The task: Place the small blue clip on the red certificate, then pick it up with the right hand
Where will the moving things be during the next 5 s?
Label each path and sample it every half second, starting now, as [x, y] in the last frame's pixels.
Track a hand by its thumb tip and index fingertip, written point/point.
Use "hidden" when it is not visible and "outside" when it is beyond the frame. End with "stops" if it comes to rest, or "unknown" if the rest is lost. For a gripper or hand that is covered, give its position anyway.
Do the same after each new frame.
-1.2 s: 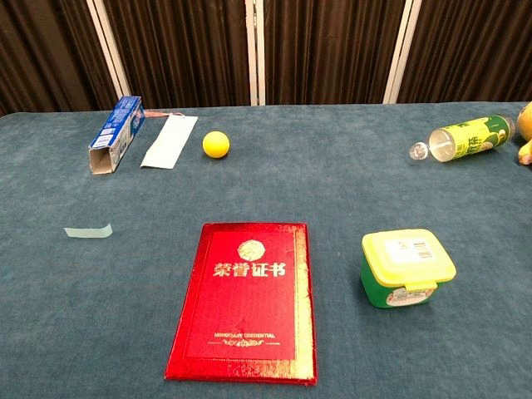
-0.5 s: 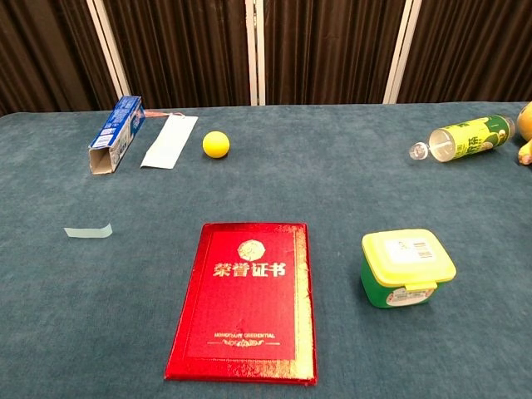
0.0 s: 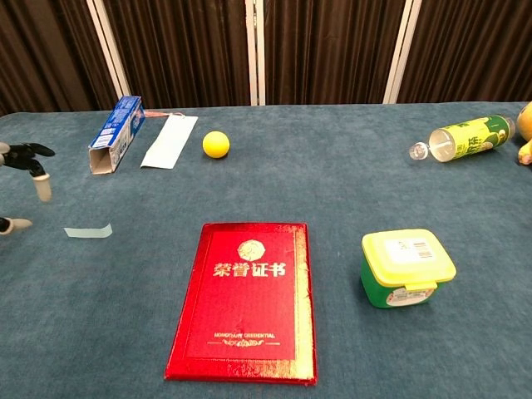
light blue paper strip: [89, 232] [89, 232] [88, 235] [100, 224] [156, 210] [214, 231] [245, 260] [242, 269] stops
left robot hand: [31, 223]/[46, 199] [58, 239]/[68, 224] [72, 236]/[76, 231] [86, 224]/[88, 220] [141, 208]/[143, 205] [200, 227]/[202, 223] [229, 264]/[247, 237] [200, 236]/[244, 156] outside outside outside
right robot hand: outside outside outside outside outside outside outside outside outside [506, 156]/[437, 128] [346, 180]/[299, 206]

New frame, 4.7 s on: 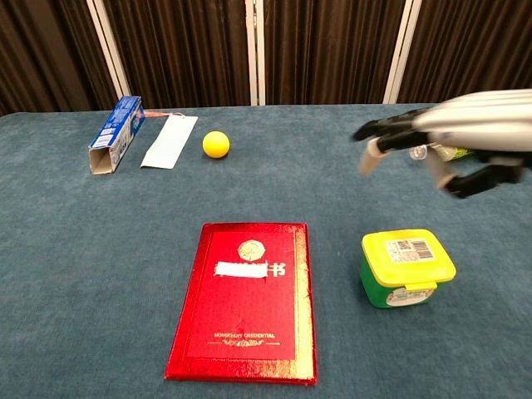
light blue paper strip: [241, 269] [241, 269] [241, 269] [246, 269] [264, 261] [275, 256] stops
right robot hand: [430, 151]/[364, 174] [290, 199]/[255, 228] [278, 241]/[250, 263] [292, 248]/[266, 270] [303, 248]/[277, 271] [308, 246]/[283, 269] [305, 244]/[280, 266] [300, 248]/[275, 266] [303, 244]/[282, 266] [300, 242]/[279, 265] [301, 237]/[279, 259]

